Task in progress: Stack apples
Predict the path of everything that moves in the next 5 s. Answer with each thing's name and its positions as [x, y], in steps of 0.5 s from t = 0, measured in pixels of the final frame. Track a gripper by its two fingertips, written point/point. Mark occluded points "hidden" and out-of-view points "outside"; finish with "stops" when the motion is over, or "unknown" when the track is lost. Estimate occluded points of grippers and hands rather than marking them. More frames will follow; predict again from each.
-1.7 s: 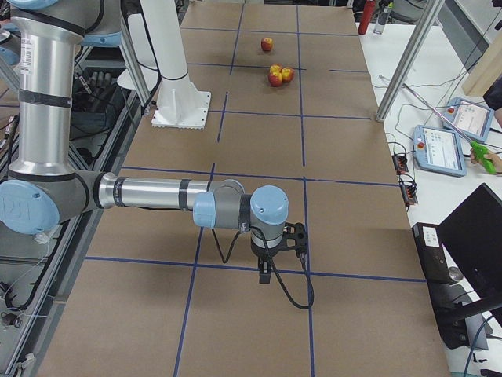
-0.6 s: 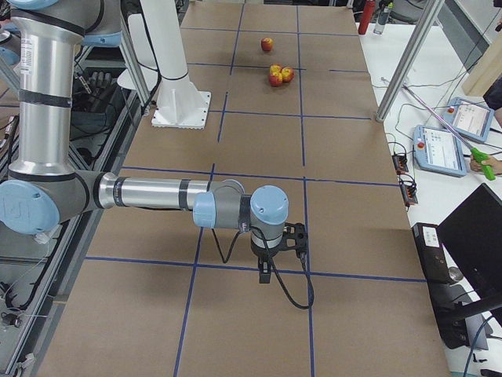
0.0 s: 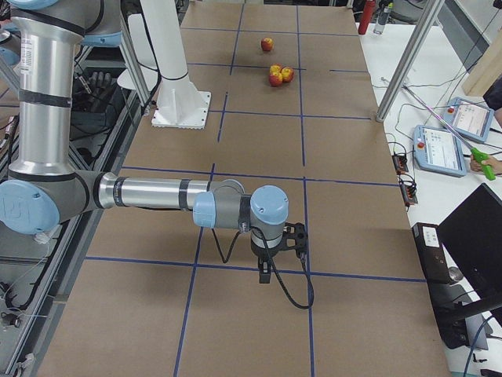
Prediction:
red-yellow apple: [267, 45] [267, 45] [267, 45] [267, 45] [267, 45] [267, 45] [267, 45] [274, 51] [279, 56] [279, 61] [278, 63]
right gripper: outside [273, 39]/[274, 34] [272, 40]/[272, 35] [269, 41]/[270, 36] [267, 43]/[268, 38] [267, 46]/[268, 40] [267, 49]/[267, 42] [275, 54]/[276, 47] [281, 59]/[281, 52] [281, 64]/[281, 58] [281, 66]/[281, 60]

